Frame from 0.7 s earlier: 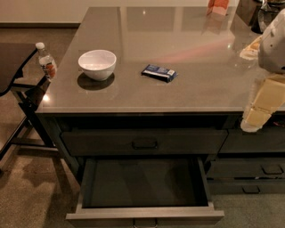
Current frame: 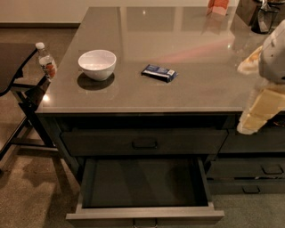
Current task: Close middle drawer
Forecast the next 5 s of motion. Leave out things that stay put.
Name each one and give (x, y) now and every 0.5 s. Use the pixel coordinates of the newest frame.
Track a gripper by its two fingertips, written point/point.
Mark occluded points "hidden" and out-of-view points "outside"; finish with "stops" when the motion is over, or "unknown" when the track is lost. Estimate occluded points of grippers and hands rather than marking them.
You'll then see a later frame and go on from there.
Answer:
robot gripper: (239, 69)/(243, 131) (225, 113)/(226, 137) (220, 130)/(220, 138) (218, 139)/(218, 144) (210, 171)/(210, 175) (206, 184)/(206, 189) (197, 191)/(198, 197) (190, 201)/(190, 207) (186, 208)/(186, 214) (184, 214)/(183, 220) (183, 220)/(183, 225)

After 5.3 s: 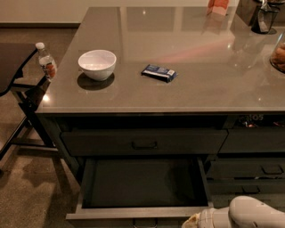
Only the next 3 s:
dark gray drawer: (145, 195) (145, 195) (145, 195) (145, 193) (145, 188) (144, 176) (144, 168)
robot gripper: (183, 225)/(183, 226) (184, 222)/(183, 226) (184, 220)/(183, 226) (184, 217)/(182, 226) (184, 208)/(180, 226) (182, 182)/(175, 217) (175, 171)/(171, 191)

